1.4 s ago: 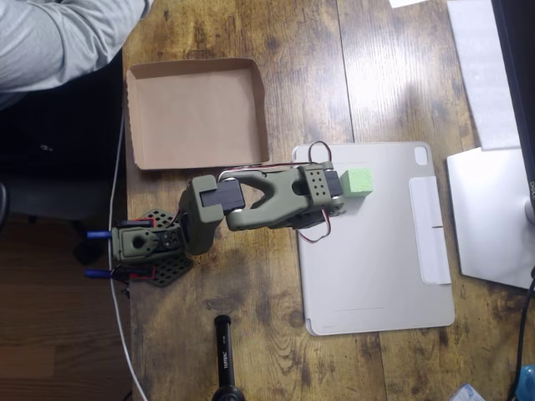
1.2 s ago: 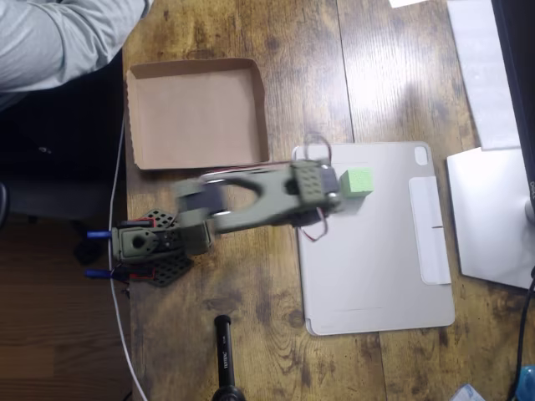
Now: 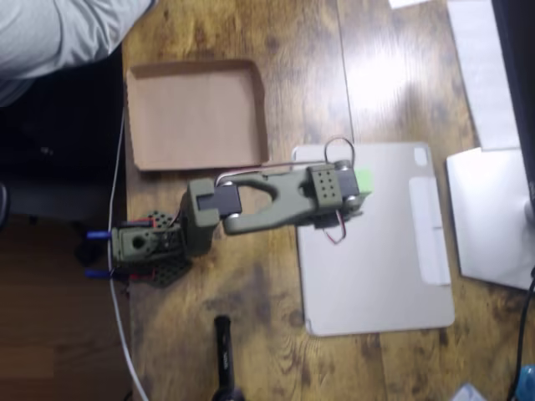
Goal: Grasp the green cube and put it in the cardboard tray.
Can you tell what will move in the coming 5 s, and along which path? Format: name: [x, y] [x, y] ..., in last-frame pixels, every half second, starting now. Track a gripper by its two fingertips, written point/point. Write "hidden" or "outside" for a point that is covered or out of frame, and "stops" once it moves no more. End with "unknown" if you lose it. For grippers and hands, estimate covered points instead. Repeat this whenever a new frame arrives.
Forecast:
gripper: [267, 225]/[267, 225] [325, 200]/[325, 200] [325, 174]/[329, 174] [346, 180]/[357, 179] [336, 188]/[366, 187] [329, 194]/[352, 193] [330, 186]/[338, 185] [227, 133]/[235, 125] [182, 153]/[186, 145] [187, 152]/[196, 137] [200, 157]/[212, 137]

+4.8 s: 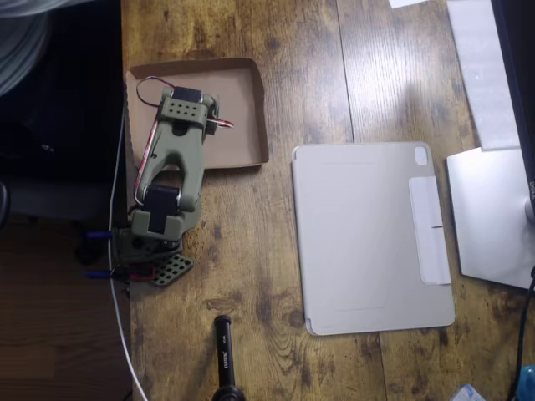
gripper: [190, 157]/[203, 137] [235, 147]/[250, 127] [266, 209]/[270, 208] [249, 225]/[249, 225] [244, 226]/[244, 226] [239, 225]/[239, 225] stops

